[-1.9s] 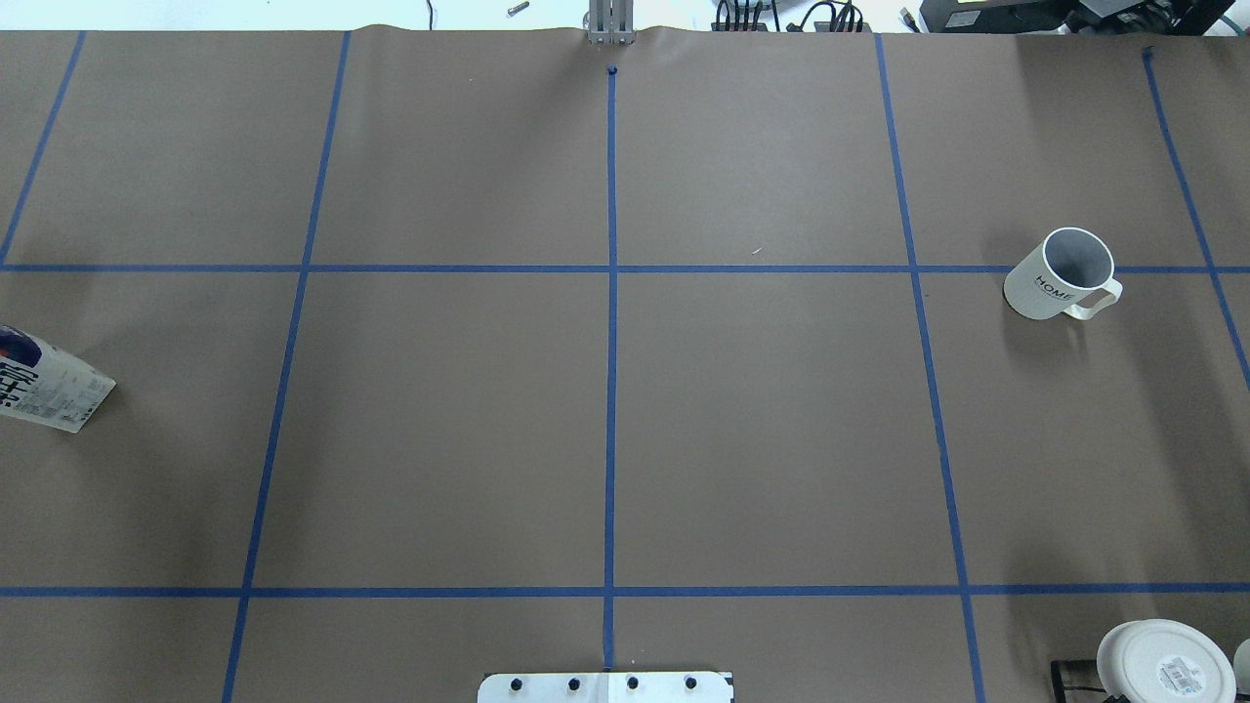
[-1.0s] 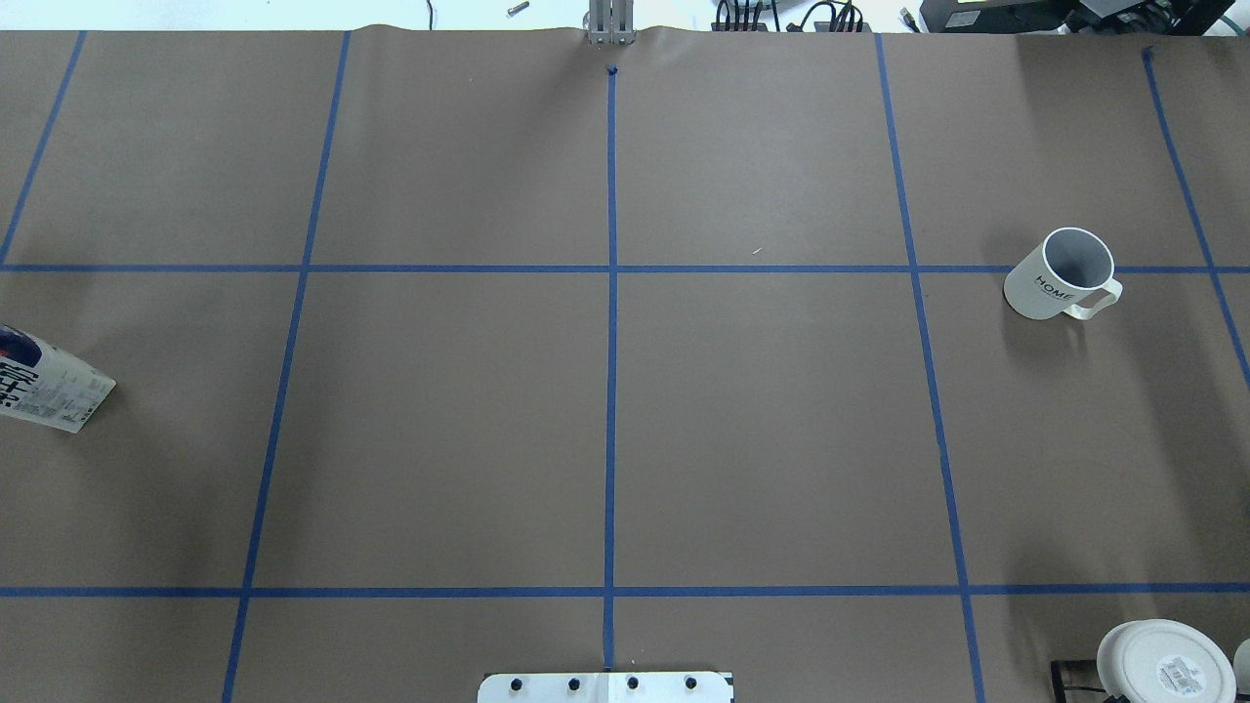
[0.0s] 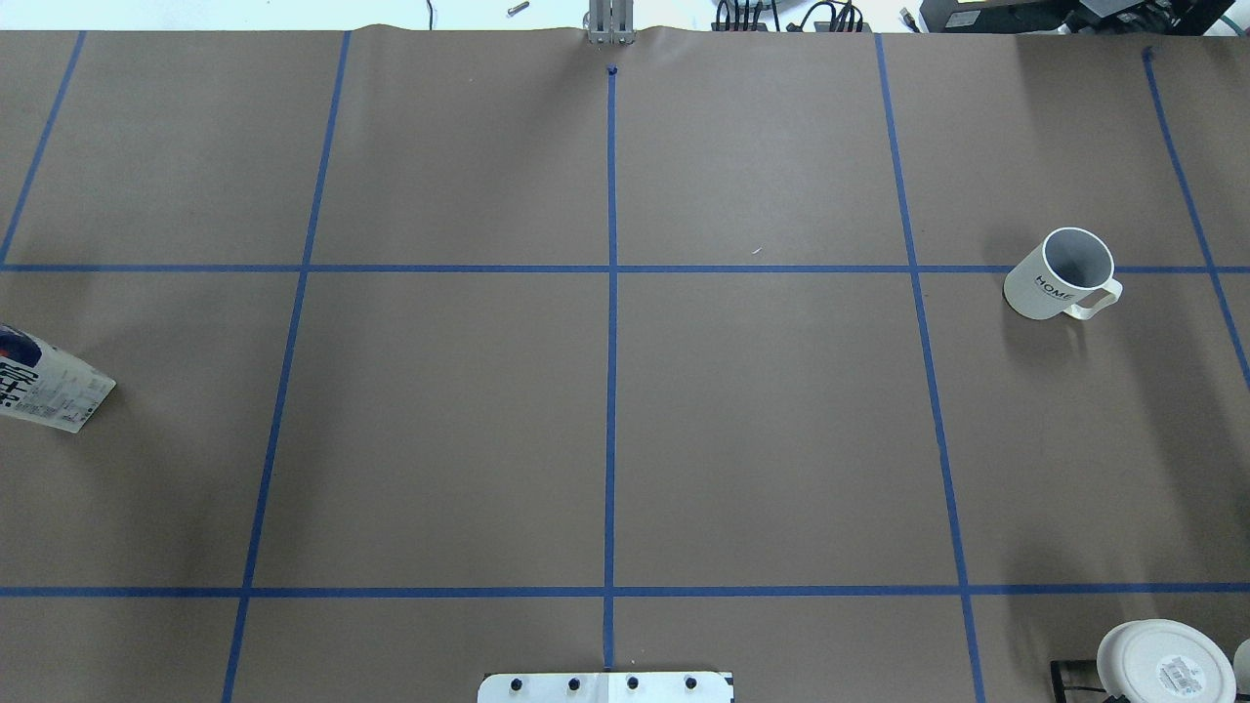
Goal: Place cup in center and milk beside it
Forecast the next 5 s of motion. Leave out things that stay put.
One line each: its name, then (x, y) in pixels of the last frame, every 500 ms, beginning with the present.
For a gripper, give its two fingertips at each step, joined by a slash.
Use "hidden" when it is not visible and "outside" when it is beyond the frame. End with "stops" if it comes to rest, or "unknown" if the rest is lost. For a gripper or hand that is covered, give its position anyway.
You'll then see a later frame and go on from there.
white mug: (1060, 275) (1060, 275) (1060, 275) (1060, 275) (1060, 275) (1053, 267) (1026, 237) (937, 180) (744, 184) (644, 225) (631, 248)
robot's right gripper: outside outside (1153, 231)/(1220, 216) (1063, 242)/(1128, 226) (1067, 255)/(1129, 238) (1072, 262)/(1121, 247) (1063, 236)/(1066, 235) (994, 152)/(997, 152) (770, 161)/(773, 160) (664, 220)/(667, 220) (652, 228)/(670, 227)

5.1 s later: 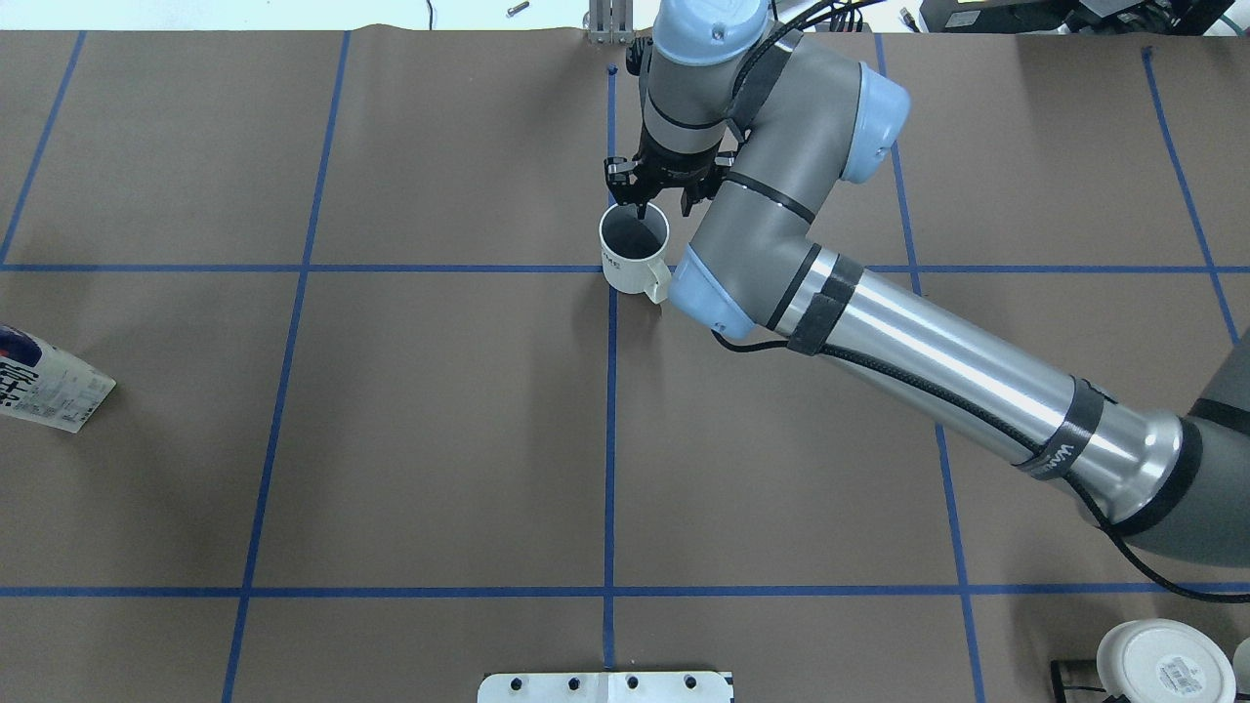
blue and white milk carton: (39, 379) (39, 379) (39, 379) (39, 379) (39, 379) (39, 379) (39, 379) (50, 365) (131, 288) (306, 210) (498, 206)
robot's left gripper: outside outside outside outside outside outside outside outside (39, 235)/(76, 250) (270, 162)/(312, 164) (478, 172)/(517, 168)
robot's right gripper: (649, 214)/(681, 212) (750, 148)/(826, 150) (916, 149)/(992, 153) (981, 157)/(1058, 165) (988, 159)/(1065, 168) (987, 160)/(1065, 168) (987, 159)/(1064, 168) (987, 159)/(1063, 167) (986, 159)/(1063, 168) (997, 168)/(1074, 177) (1003, 175)/(1080, 184)

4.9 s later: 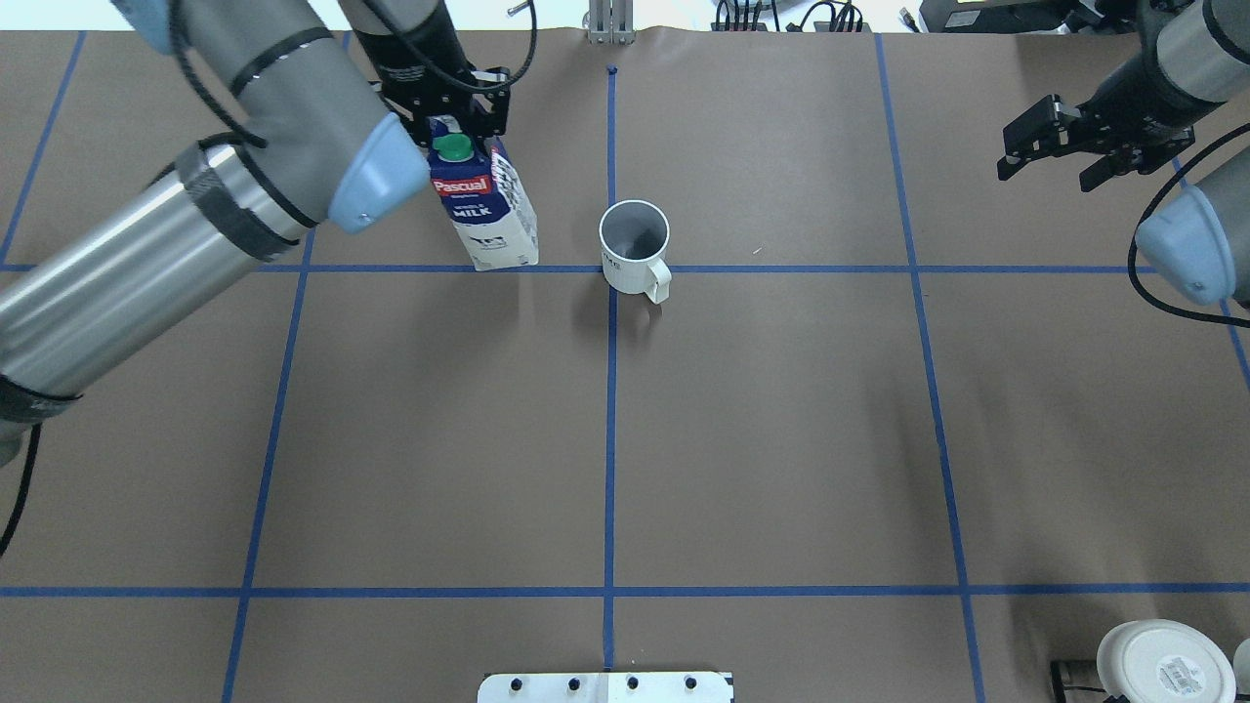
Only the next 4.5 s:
blue and white milk carton: (484, 201) (535, 221) (555, 228) stops
robot's left gripper: (446, 165)/(485, 162) (513, 194)/(552, 191) (513, 197)/(580, 189) (408, 139)/(496, 128) (26, 117)/(119, 124) outside outside outside stops
robot's right gripper: (1002, 174)/(1079, 183) (1004, 176)/(1081, 185) (1005, 177)/(1082, 186) (1018, 192)/(1096, 198) (1134, 191)/(1216, 186) outside outside outside outside outside

